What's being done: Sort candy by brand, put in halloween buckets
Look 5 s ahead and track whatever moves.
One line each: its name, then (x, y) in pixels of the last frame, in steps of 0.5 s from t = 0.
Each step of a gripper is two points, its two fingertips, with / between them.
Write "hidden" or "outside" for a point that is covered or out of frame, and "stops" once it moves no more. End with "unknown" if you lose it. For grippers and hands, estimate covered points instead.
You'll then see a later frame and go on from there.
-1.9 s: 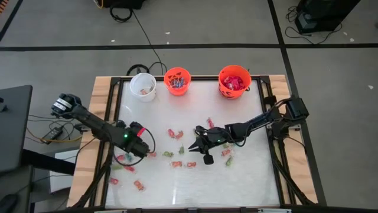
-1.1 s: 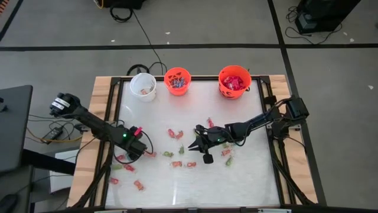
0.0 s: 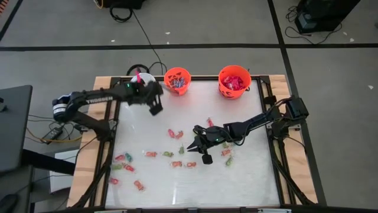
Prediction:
teal wrapped candy: (128, 157) (128, 157) (128, 157) (128, 157) hidden hidden hidden hidden hidden (135, 148) (135, 148)
orange wrapped candy: (151, 154) (151, 154) (151, 154) (151, 154) (151, 154) (151, 154) (151, 154) (151, 154) (158, 154) (163, 153) (163, 153)
robot's left gripper: (153, 96)/(153, 96) (144, 83)/(146, 84) (142, 86)/(145, 89) (140, 121)/(143, 126) (129, 150)/(132, 154) (118, 154)/(122, 158) (123, 160)/(126, 164) (130, 160)/(131, 161) (144, 154)/(145, 154) (158, 133)/(158, 134) (160, 103)/(160, 104)

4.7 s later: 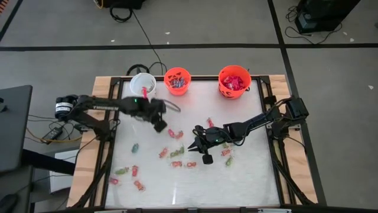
robot's left gripper: (158, 118)/(158, 119) (160, 93)/(161, 93) (144, 81)/(144, 81) (134, 82)/(137, 83) (133, 105)/(135, 106) (144, 125)/(145, 126) (150, 136)/(152, 138) (149, 145)/(151, 147) (138, 147)/(142, 152) (134, 146)/(138, 150) (136, 130)/(137, 131)

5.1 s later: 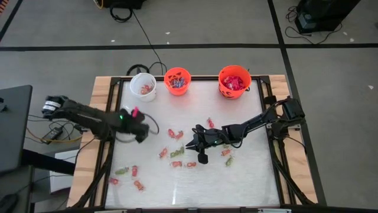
robot's left gripper: (136, 124)/(137, 125) (147, 89)/(149, 89) (146, 79)/(150, 82) (153, 107)/(157, 112) (145, 140)/(148, 145) (126, 164)/(128, 170) (123, 167)/(125, 173) (133, 155)/(134, 156) (140, 108)/(141, 109) (140, 85)/(143, 86) (144, 80)/(147, 82)
robot's right gripper: (186, 148)/(186, 146) (186, 147)/(186, 145) (186, 150)/(187, 147) (186, 151)/(186, 148) (187, 152)/(187, 150) (187, 153)/(187, 151) (187, 154)/(187, 151) (186, 154)/(186, 152) (186, 153)/(186, 150) (184, 148)/(184, 146) (184, 140)/(184, 138)

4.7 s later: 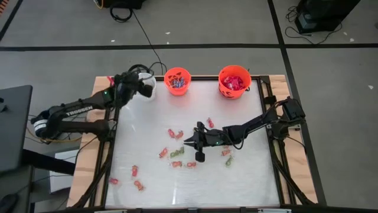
pink wrapped candy: (114, 181) (114, 181) (114, 181) (114, 181) hidden hidden hidden hidden hidden hidden (145, 90)
robot's left gripper: (139, 78)/(143, 79) (148, 88)/(151, 90) (145, 132)/(146, 136) (122, 166)/(122, 169) (117, 180)/(116, 184) (116, 179)/(115, 186) (123, 171)/(123, 174) (143, 132)/(144, 133) (143, 93)/(145, 94) (140, 78)/(143, 80) (146, 102)/(148, 104)
robot's right gripper: (184, 144)/(184, 141) (184, 138)/(184, 135) (184, 146)/(185, 144) (188, 152)/(189, 149) (187, 150)/(188, 147) (187, 150)/(188, 147) (187, 150)/(188, 147) (187, 150)/(188, 147) (187, 150)/(188, 147) (187, 151)/(188, 148) (186, 147)/(186, 144)

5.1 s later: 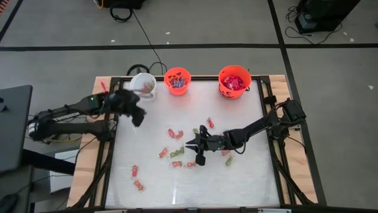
red wrapped candy: (135, 171) (135, 171) (135, 171) hidden hidden hidden (150, 125) (153, 105) (149, 88) (145, 81) hidden
robot's left gripper: (145, 110)/(147, 113) (140, 142)/(142, 145) (137, 161)/(140, 164) (131, 164)/(137, 170) (134, 166)/(135, 168) (143, 149)/(143, 149) (147, 121)/(147, 121) (153, 103)/(154, 103) (147, 79)/(147, 79) (141, 76)/(143, 76) (140, 75)/(143, 76)

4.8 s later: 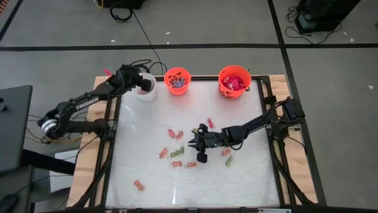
orange wrapped candy: (139, 185) (139, 185) (139, 185) (139, 185) (139, 185) (138, 185) (143, 173) hidden hidden (146, 86) hidden
robot's left gripper: (140, 75)/(143, 76) (156, 86)/(158, 88) (159, 143)/(159, 145) (144, 173)/(142, 176) (144, 183)/(139, 189) (142, 186)/(138, 192) (147, 175)/(146, 179) (156, 142)/(156, 143) (145, 99)/(146, 100) (143, 85)/(144, 86) (148, 80)/(149, 81)
robot's right gripper: (188, 146)/(188, 143) (188, 139)/(189, 136) (189, 146)/(190, 143) (190, 147)/(191, 145) (190, 138)/(191, 135) (189, 137)/(191, 135) (189, 138)/(190, 136) (189, 144)/(190, 142) (188, 148)/(189, 145) (186, 148)/(187, 145) (184, 143)/(185, 140)

